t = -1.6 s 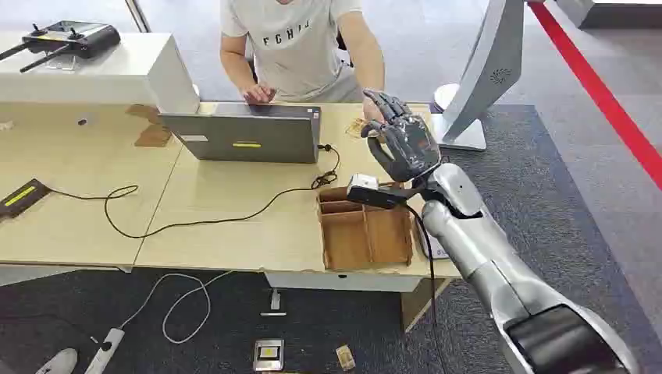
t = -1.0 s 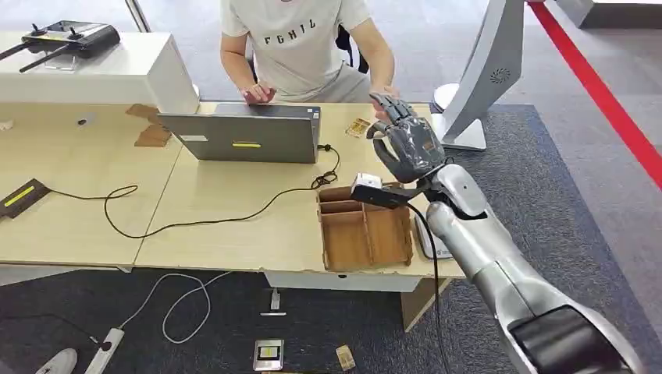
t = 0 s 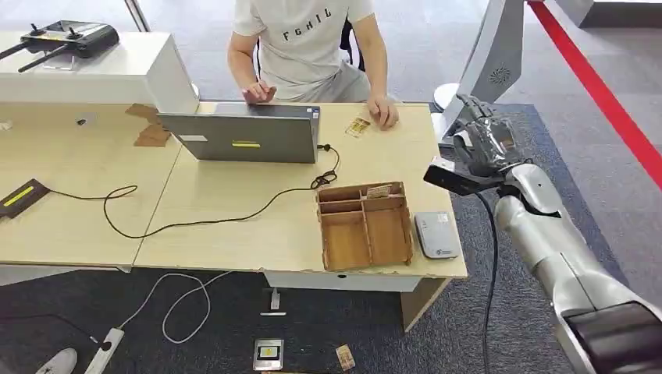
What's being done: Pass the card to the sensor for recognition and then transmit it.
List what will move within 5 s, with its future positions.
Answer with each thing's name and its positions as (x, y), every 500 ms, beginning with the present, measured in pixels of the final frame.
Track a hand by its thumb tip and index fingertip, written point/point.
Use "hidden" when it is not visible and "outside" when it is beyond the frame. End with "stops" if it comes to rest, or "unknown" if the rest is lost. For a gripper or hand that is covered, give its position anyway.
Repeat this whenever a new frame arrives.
small tan card: (455, 132) (460, 136) (464, 139) (465, 150) (452, 191) (440, 231) (444, 172) (457, 130) (413, 124) (377, 117) (371, 110)
robot hand: (457, 138)/(451, 133) (461, 142)/(455, 136) (465, 145)/(459, 139) (466, 156)/(460, 150) (452, 198)/(445, 192) (439, 241)/(431, 235) (444, 181)/(437, 177) (456, 143)/(449, 136) (418, 138)/(410, 134) (387, 147)/(380, 125) (384, 159)/(382, 108)
human hand on the right: (371, 112)/(382, 127) (371, 112)/(382, 127) (371, 112)/(382, 127) (371, 112)/(382, 127) (371, 112)/(381, 128) (370, 113)/(381, 128) (372, 112)/(384, 127) (416, 106)/(424, 133) (406, 117)/(414, 119) (372, 110)/(380, 108) (364, 103)/(373, 105)

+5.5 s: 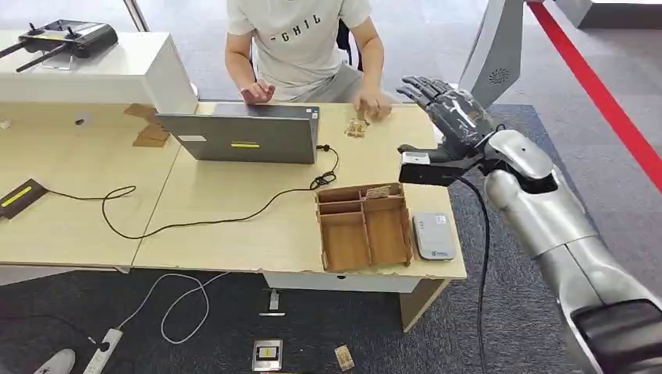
robot hand: (399, 149)/(397, 89) (396, 163)/(390, 103) (392, 177)/(383, 118) (378, 191)/(369, 132) (372, 197)/(364, 141) (381, 203)/(363, 146) (393, 212)/(362, 153) (395, 211)/(364, 155) stops
human hand on the right: (357, 110)/(368, 119) (351, 115)/(359, 125) (345, 121)/(350, 131) (346, 120)/(353, 131) (345, 118)/(357, 129) (346, 117)/(358, 129) stops

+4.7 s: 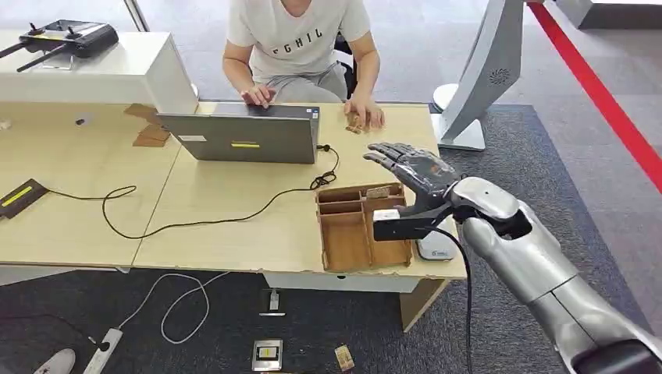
robot hand: (393, 210)/(363, 156) (395, 212)/(365, 160) (416, 205)/(386, 154) (427, 204)/(393, 151) (420, 204)/(384, 150) (397, 211)/(364, 154) (388, 201)/(353, 144) outside outside outside outside

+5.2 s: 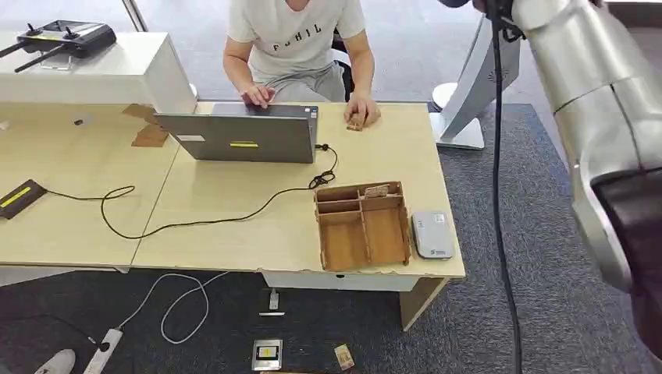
robot hand: outside outside (455, 132)/(430, 83) (433, 177)/(404, 121) (412, 222)/(378, 159) (384, 219)/(352, 152) (364, 218)/(331, 157) (376, 204)/(349, 151) (385, 194)/(364, 146) (383, 196)/(361, 150) (382, 195)/(359, 150)
human hand on the right: (345, 118)/(359, 126) (345, 118)/(359, 126) (345, 118)/(359, 126) (345, 118)/(359, 126) (345, 118)/(359, 125) (345, 118)/(359, 125) (373, 105)/(384, 117) (360, 113)/(374, 121) (349, 119)/(366, 124) stops

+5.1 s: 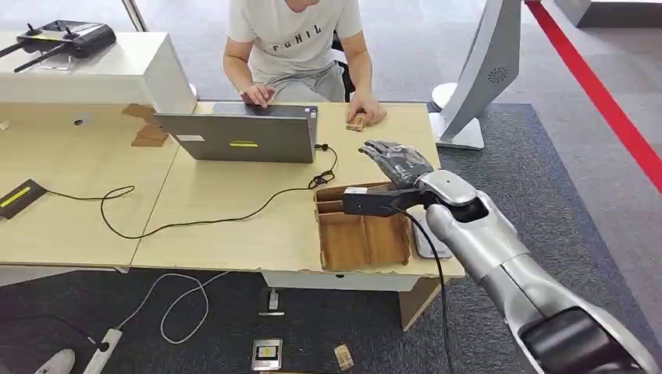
robot hand: (382, 194)/(359, 150) (379, 193)/(356, 149) (371, 195)/(348, 151) (362, 196)/(337, 154) (368, 191)/(343, 151) (373, 186)/(350, 146) (375, 186)/(350, 146) (378, 187)/(354, 148) (381, 189)/(359, 152) (381, 194)/(357, 158) (377, 197)/(351, 161)

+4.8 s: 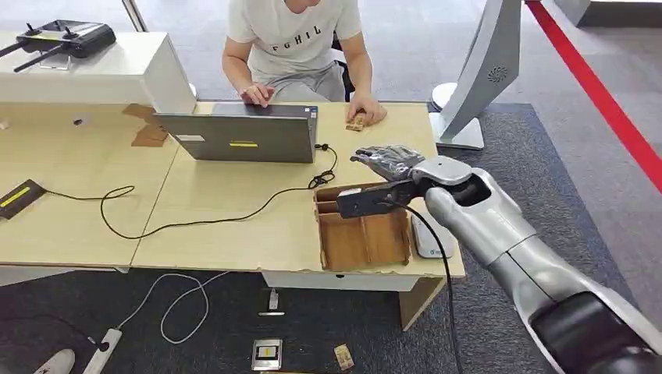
robot hand: (376, 195)/(351, 158) (378, 198)/(353, 164) (378, 197)/(356, 163) (380, 198)/(360, 166) (381, 198)/(367, 173) (380, 196)/(373, 184) (381, 195)/(373, 184) (379, 201)/(372, 191) (377, 212)/(368, 202) (379, 201)/(370, 190) (384, 175)/(375, 163)

